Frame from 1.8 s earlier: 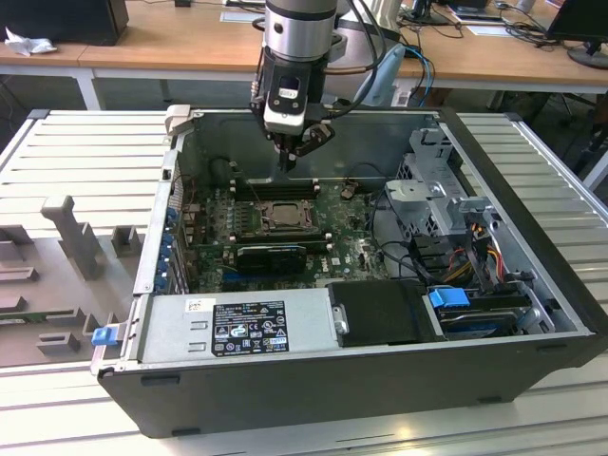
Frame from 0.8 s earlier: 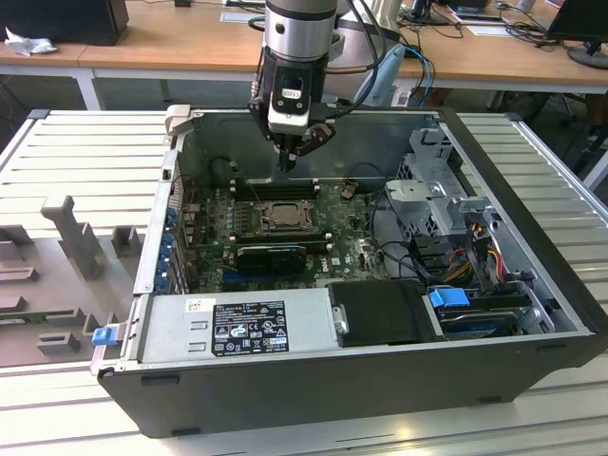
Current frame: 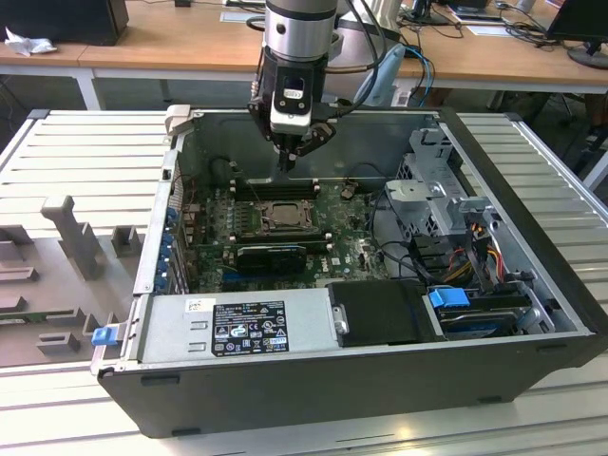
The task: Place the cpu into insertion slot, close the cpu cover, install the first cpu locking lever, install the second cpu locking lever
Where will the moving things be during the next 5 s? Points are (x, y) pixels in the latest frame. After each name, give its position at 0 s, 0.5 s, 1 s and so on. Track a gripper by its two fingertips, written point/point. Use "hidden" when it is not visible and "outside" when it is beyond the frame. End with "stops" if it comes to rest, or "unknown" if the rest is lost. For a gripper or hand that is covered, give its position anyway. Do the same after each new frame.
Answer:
gripper: (286, 170)/(286, 170) (286, 170)/(286, 170) (286, 170)/(286, 170) (286, 170)/(286, 170) (286, 170)/(285, 170) (284, 171)/(284, 171) (284, 174)/(283, 174) (281, 176)/(281, 176) stops

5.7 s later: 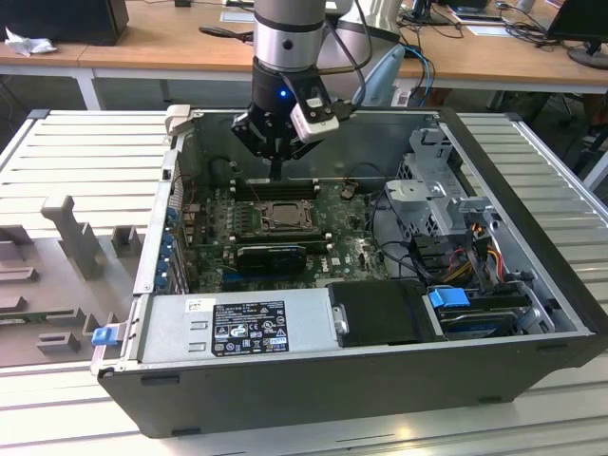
gripper: (276, 178)/(275, 178) (275, 178)/(275, 178) (274, 178)/(273, 178) (272, 178)/(272, 178) (270, 179)/(269, 179) (263, 179)/(262, 179) (262, 182)/(261, 182) (256, 185)/(256, 185) (245, 187)/(244, 187) (235, 189)/(234, 189) (234, 184)/(233, 184)

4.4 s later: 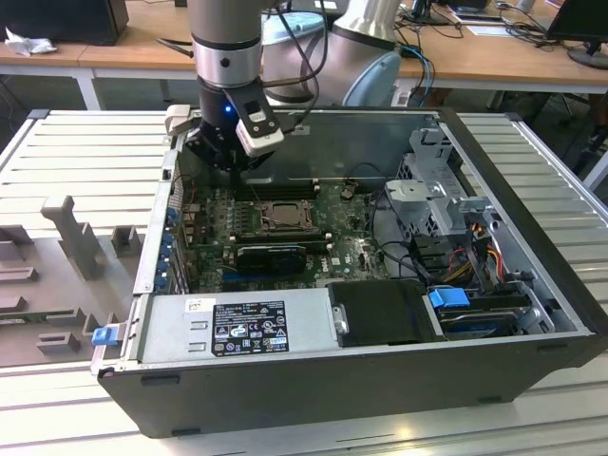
metal CPU locking lever: (253, 190) (253, 190) (254, 190) (256, 189) (262, 190) (268, 191) (274, 192) (281, 193) stops
gripper: (236, 189)/(236, 189) (234, 186)/(233, 186) (236, 181)/(235, 181) (244, 181)/(244, 181) (247, 181)/(247, 181) (254, 181)/(253, 181) (260, 181)/(260, 181) (267, 181)/(267, 181) (271, 181)/(271, 181) stops

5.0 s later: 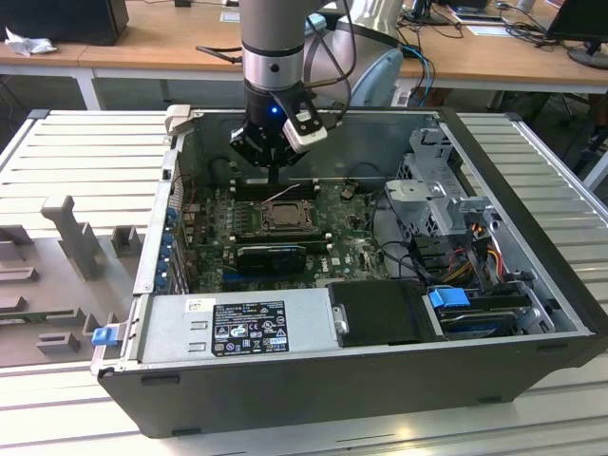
gripper: (274, 184)/(273, 184) (274, 185)/(274, 185) (274, 186)/(274, 186) (274, 186)/(274, 186) (274, 186)/(274, 186) (277, 187)/(276, 187) (279, 188)/(279, 188) (281, 187)/(281, 187) (285, 187)/(285, 187) stops

